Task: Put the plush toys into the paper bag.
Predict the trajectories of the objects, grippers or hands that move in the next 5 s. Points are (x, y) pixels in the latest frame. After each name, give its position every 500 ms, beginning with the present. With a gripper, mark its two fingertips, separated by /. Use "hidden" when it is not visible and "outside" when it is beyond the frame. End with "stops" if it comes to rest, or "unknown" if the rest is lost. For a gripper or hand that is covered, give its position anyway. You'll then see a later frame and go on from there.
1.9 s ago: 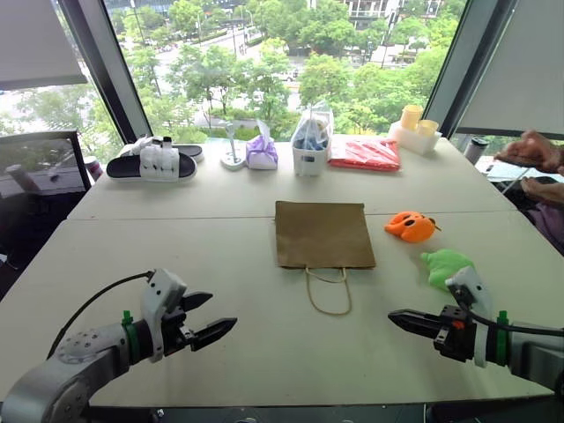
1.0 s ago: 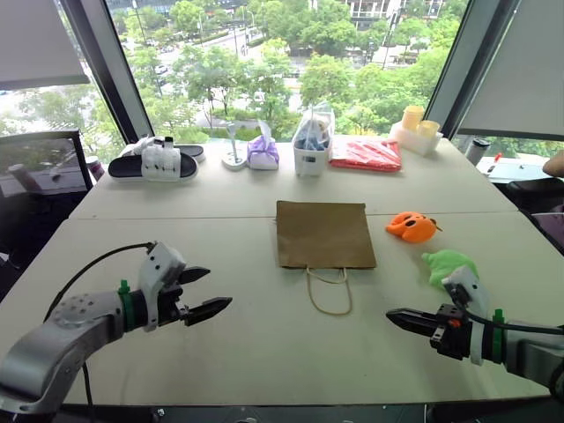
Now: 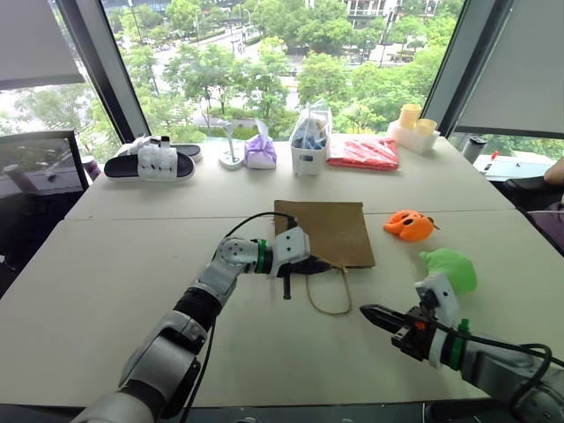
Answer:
brown paper bag: (323, 235) (316, 228) (313, 232) (313, 238) (310, 241) (318, 230) (314, 230) (310, 231) (313, 235) stops
green plush toy: (449, 270) (445, 268) (443, 267) (440, 266) (435, 263) (435, 263) (437, 264) (438, 264) (437, 263) (437, 254) (402, 234)
orange plush toy: (411, 226) (406, 225) (404, 224) (401, 223) stops
left gripper: (332, 267)/(330, 263) (340, 240)/(338, 237) (338, 231)/(336, 229) (341, 232)/(339, 230) (341, 223)/(339, 221) (372, 193)/(369, 190) (353, 192)/(351, 190) (335, 191)/(333, 189) (342, 195)/(340, 193) (346, 199)/(344, 197) (344, 192)/(342, 190)
right gripper: (360, 308)/(362, 306) (339, 271)/(341, 269) (339, 261)/(342, 259) (339, 258)/(342, 256) (302, 258)/(305, 256) (298, 256)/(302, 251) (314, 250)/(321, 243) (330, 243)/(339, 234) (402, 248)/(435, 240) (419, 254)/(430, 245) (387, 238)/(397, 230)

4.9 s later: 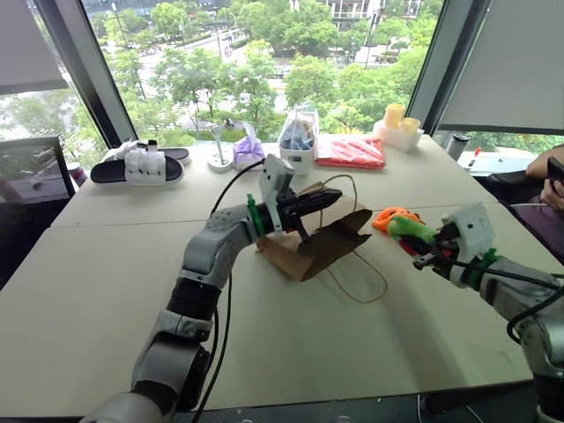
green plush toy: (413, 234) (359, 237) (321, 245) (323, 249) (322, 250) (322, 249) stops
orange plush toy: (398, 222) (398, 222) (398, 222) (398, 222) (392, 223) (384, 229) (377, 235) (352, 232) (338, 227) (326, 223) (326, 224)
left gripper: (343, 193)/(341, 191) (347, 188)/(345, 186) (345, 182)/(343, 181) (338, 186)/(337, 184) (335, 186)/(333, 184) (335, 180)/(334, 178) (336, 175)/(334, 173) (338, 168)/(337, 167) (334, 161)/(332, 160) (330, 156)/(328, 154) (331, 158)/(329, 156)
right gripper: (397, 237)/(408, 229) (343, 240)/(352, 233) (320, 240)/(332, 232) (371, 224)/(399, 219) (387, 217)/(420, 214) (378, 226)/(400, 221) (368, 234)/(381, 228) (353, 234)/(365, 227) (363, 233)/(384, 225) (390, 248)/(420, 243) (387, 266)/(402, 263)

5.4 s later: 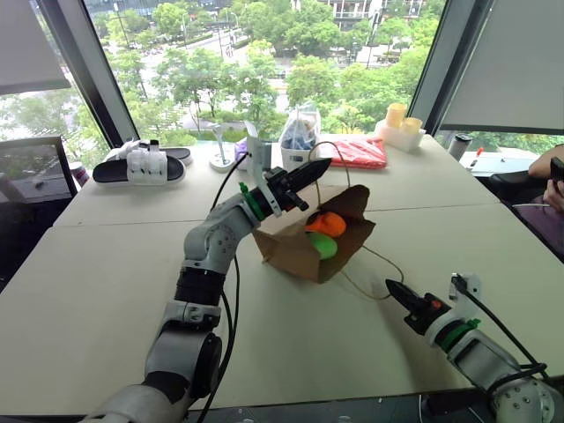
brown paper bag: (314, 234) (314, 215) (334, 225) (337, 230) (338, 230) (339, 230) (341, 231) (349, 234) (371, 239) (364, 247) (360, 252)
green plush toy: (321, 245) (317, 232) hidden hidden hidden hidden hidden hidden hidden hidden hidden
orange plush toy: (325, 225) (322, 215) (342, 222) (344, 227) hidden hidden hidden hidden hidden hidden hidden
left gripper: (332, 160)/(330, 158) (318, 130)/(316, 128) (306, 149)/(304, 148) (305, 157)/(304, 156) (308, 187)/(301, 178) (311, 223)/(296, 205) (315, 241)/(301, 224) (322, 232)/(319, 229) (331, 228)/(328, 226) (312, 241)/(306, 221) (284, 257)/(273, 230)
right gripper: (385, 280)/(388, 279) (403, 214)/(405, 213) (399, 178)/(402, 177) (389, 185)/(392, 183) (366, 207)/(369, 205) (340, 231)/(343, 230) (323, 249)/(326, 248) (327, 266)/(330, 264) (350, 308)/(352, 306) (368, 311)/(371, 309) (393, 312)/(396, 309)

